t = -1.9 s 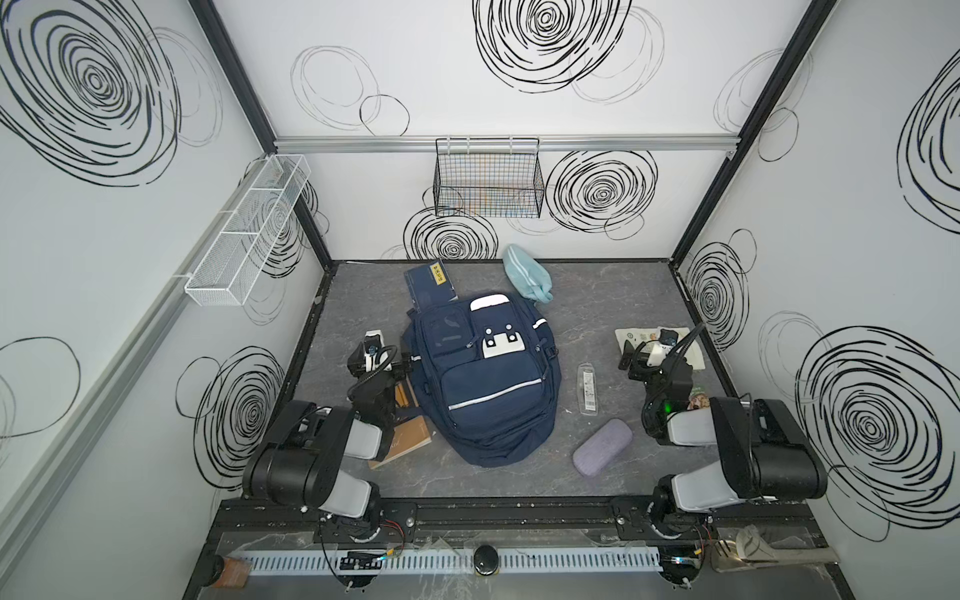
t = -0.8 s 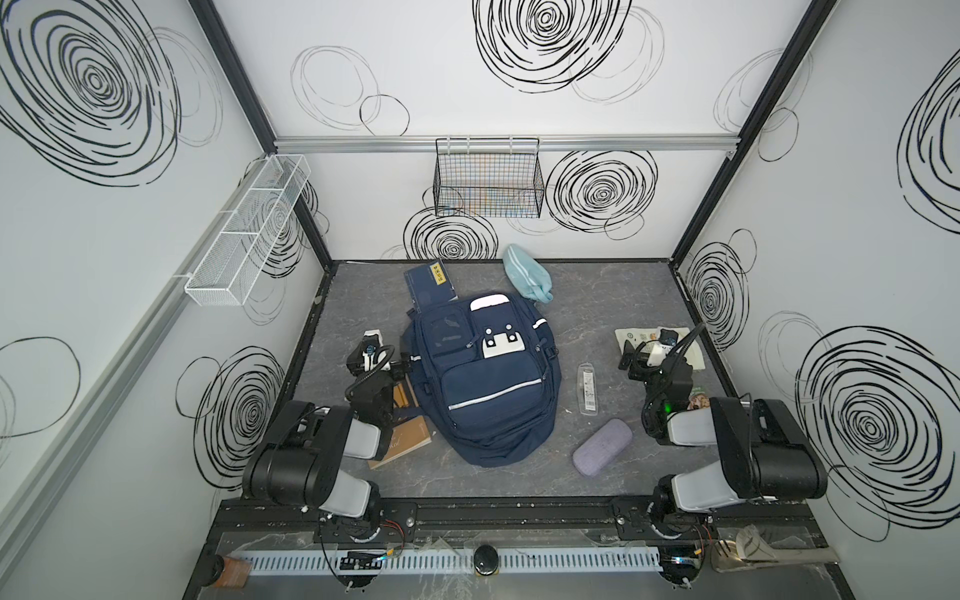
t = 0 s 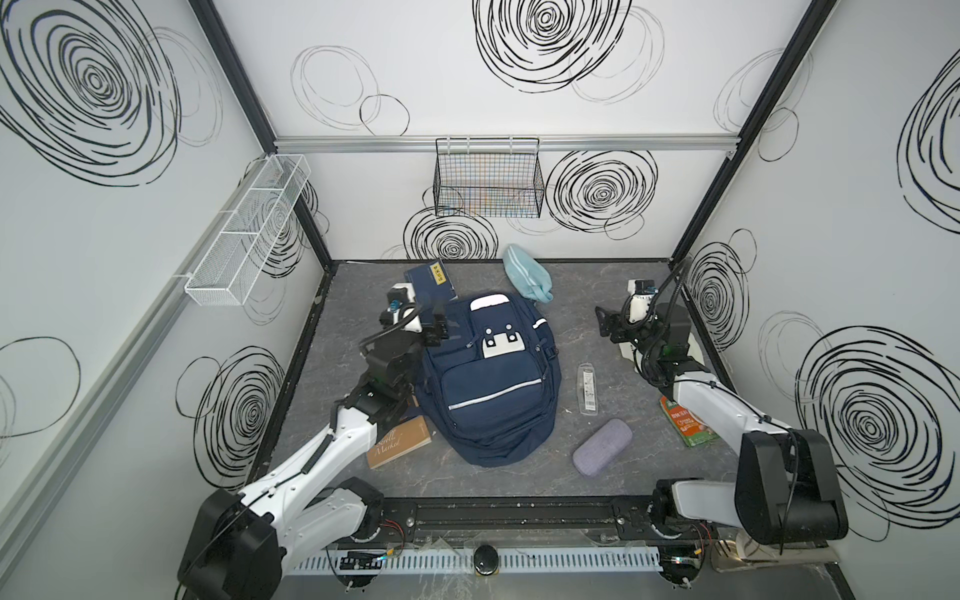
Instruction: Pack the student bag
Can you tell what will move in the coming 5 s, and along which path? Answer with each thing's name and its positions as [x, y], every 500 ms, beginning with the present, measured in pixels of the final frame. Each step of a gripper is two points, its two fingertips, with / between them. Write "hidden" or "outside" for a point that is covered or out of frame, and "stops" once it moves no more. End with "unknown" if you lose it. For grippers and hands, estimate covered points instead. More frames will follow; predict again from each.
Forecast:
left gripper: [408, 316]/[446, 319] [519, 382]/[526, 402] [534, 382]/[530, 408] [542, 382]/[532, 408] [542, 381]/[530, 403] [545, 397]/[532, 414] [536, 401]/[528, 411] [512, 398]/[509, 406] [491, 389]/[488, 396] [499, 381]/[498, 387] [506, 377]/[505, 383]
right gripper: [600, 324]/[602, 309] [579, 358]/[571, 337] [582, 390]/[571, 367] [583, 389]/[572, 365] [594, 378]/[585, 352] [598, 375]/[592, 350] [600, 372]/[593, 346] [594, 376]/[583, 351] [585, 393]/[570, 369] [574, 397]/[563, 377] [569, 392]/[565, 373]

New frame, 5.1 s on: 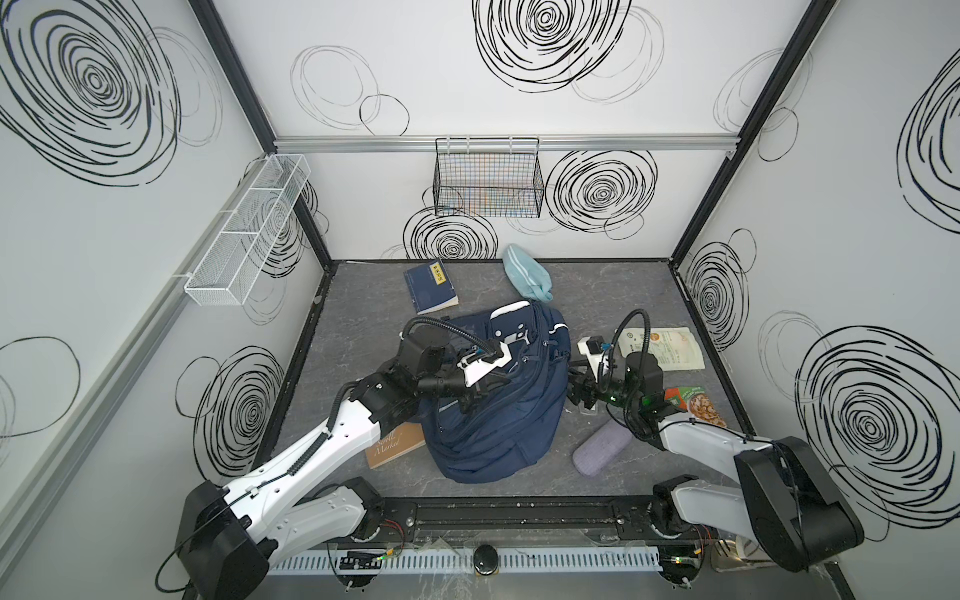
navy blue backpack: [494, 388] [494, 388] [494, 388] [494, 388] [494, 388] [494, 388] [494, 388] [497, 385] [502, 374] stops
left gripper: [507, 376]/[506, 382] [507, 376]/[506, 382] [507, 376]/[506, 382] [507, 376]/[506, 382] [507, 376]/[506, 382] [507, 376]/[506, 382] [507, 375]/[506, 381] [511, 369]/[510, 375] [521, 355]/[519, 361] [528, 355]/[525, 363] [546, 354]/[533, 376]

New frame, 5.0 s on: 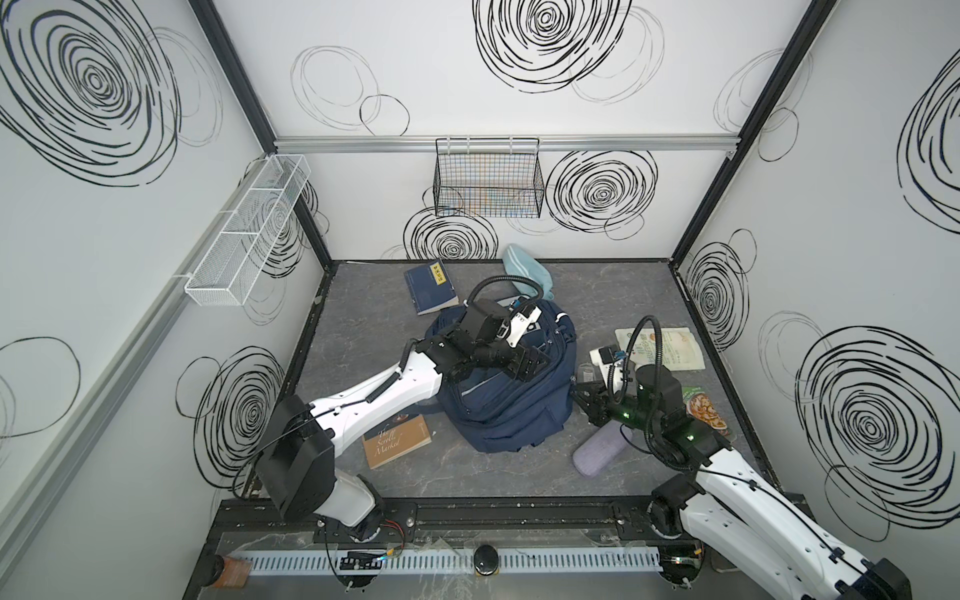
left gripper: [546, 354]/[533, 376] [547, 381]/[528, 402] [549, 394]/[538, 405] [547, 390]/[545, 394] [547, 387]/[544, 391] [545, 385]/[542, 390] [543, 384]/[540, 388] [543, 385]/[540, 390] [543, 385]/[540, 390] [542, 384]/[538, 388] [544, 375]/[541, 380]
right gripper: [573, 393]/[571, 384] [571, 397]/[571, 390] [570, 399]/[570, 393] [571, 397]/[571, 391] [567, 397]/[567, 389] [571, 396]/[570, 385] [574, 394]/[573, 381] [554, 388]/[549, 375] [547, 385]/[546, 379] [554, 379]/[554, 375] [551, 388]/[552, 383]

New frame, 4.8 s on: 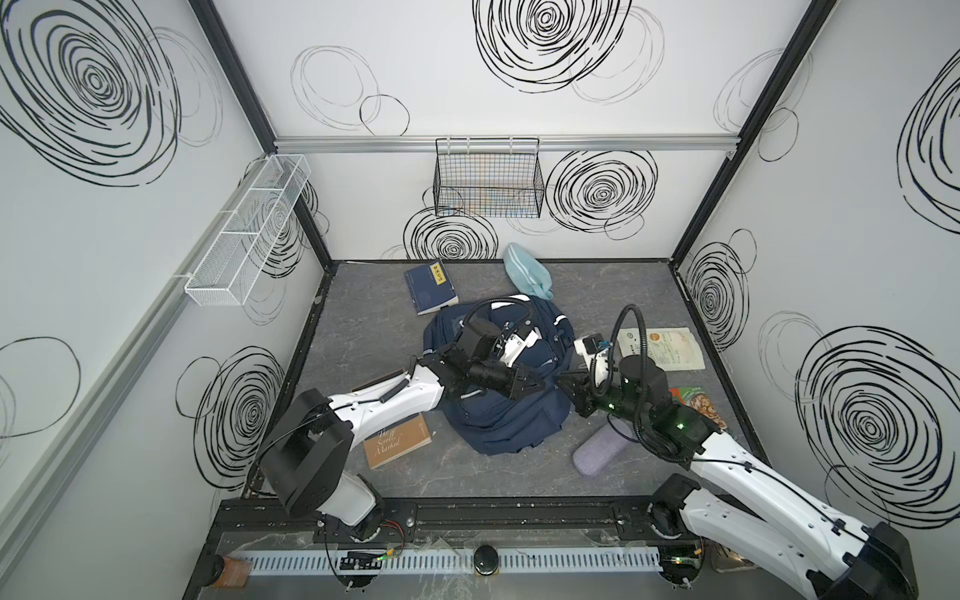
navy blue backpack: [499, 374] [503, 370] [508, 368] [512, 369] [514, 373] [514, 376] [511, 374] [511, 370] [512, 366] stops
left gripper: [543, 381]/[540, 385] [545, 367]/[543, 373] [549, 353]/[547, 359] [553, 344]/[552, 350] [538, 361]/[527, 376] [531, 400]/[513, 419] [533, 421]/[521, 432] [520, 404]/[515, 410] [510, 380]/[508, 386] [515, 371]/[513, 377] [517, 365]/[515, 371]
right gripper: [555, 381]/[555, 376] [545, 398]/[546, 394] [532, 412]/[533, 408] [521, 424]/[522, 420] [523, 432]/[525, 427] [530, 435]/[531, 431] [532, 436]/[533, 431] [533, 431]/[534, 426] [530, 427]/[531, 422] [522, 429]/[525, 424] [508, 425]/[511, 421]

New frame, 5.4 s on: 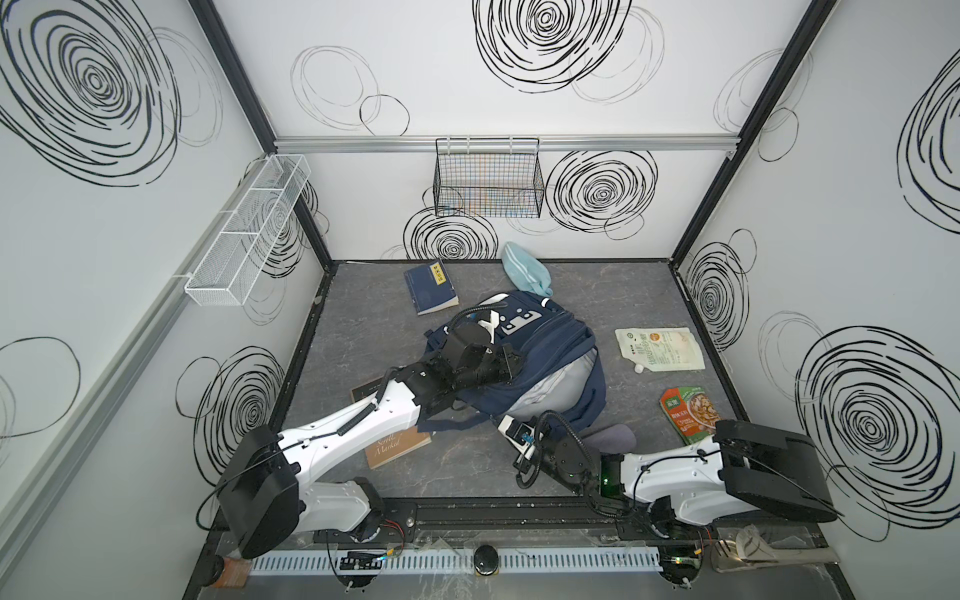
navy blue backpack: [518, 361] [519, 363] [514, 363] [500, 363] stops
orange and black book: [390, 420] [390, 420] [390, 420] [390, 420] [390, 420] [390, 420] [390, 419] [390, 418] [390, 417] [391, 413] [400, 390]
left gripper: [518, 361]/[516, 367] [522, 359]/[520, 365] [515, 352]/[516, 363] [458, 343]/[469, 361] [384, 356]/[405, 368] [368, 381]/[385, 390] [363, 393]/[381, 403] [367, 393]/[390, 406] [372, 393]/[400, 410] [371, 390]/[402, 409] [361, 352]/[381, 367]
right gripper: [497, 421]/[499, 417] [486, 423]/[490, 418] [482, 431]/[489, 422] [469, 437]/[483, 422] [438, 420]/[450, 403] [422, 426]/[420, 408] [414, 428]/[407, 410] [413, 426]/[409, 412] [413, 424]/[411, 414] [413, 420]/[412, 413] [420, 401]/[419, 396]

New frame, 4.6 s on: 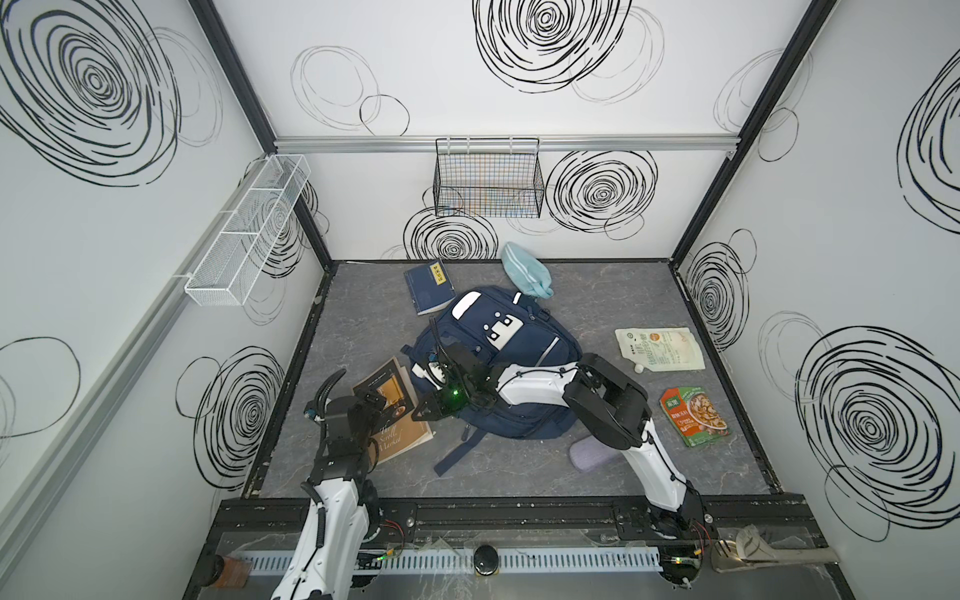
orange and black book: [391, 411] [403, 382] [442, 360] [467, 347] [477, 345] [473, 330] [479, 303] [484, 297] stops
left gripper: [370, 388]/[402, 408] [357, 339]/[374, 352] [426, 343]/[435, 353] [461, 345]/[466, 354] [456, 346]/[461, 354] [446, 333]/[450, 339] [456, 323]/[460, 331] [462, 329]/[468, 338] stops
right gripper: [413, 418]/[413, 412] [423, 394]/[422, 390] [463, 374]/[463, 368] [487, 364]/[487, 358] [494, 367]/[494, 361] [525, 375]/[535, 348] [516, 385]/[531, 357] [525, 363]/[545, 343] [518, 357]/[535, 346] [519, 352]/[530, 345] [523, 343]/[531, 337]

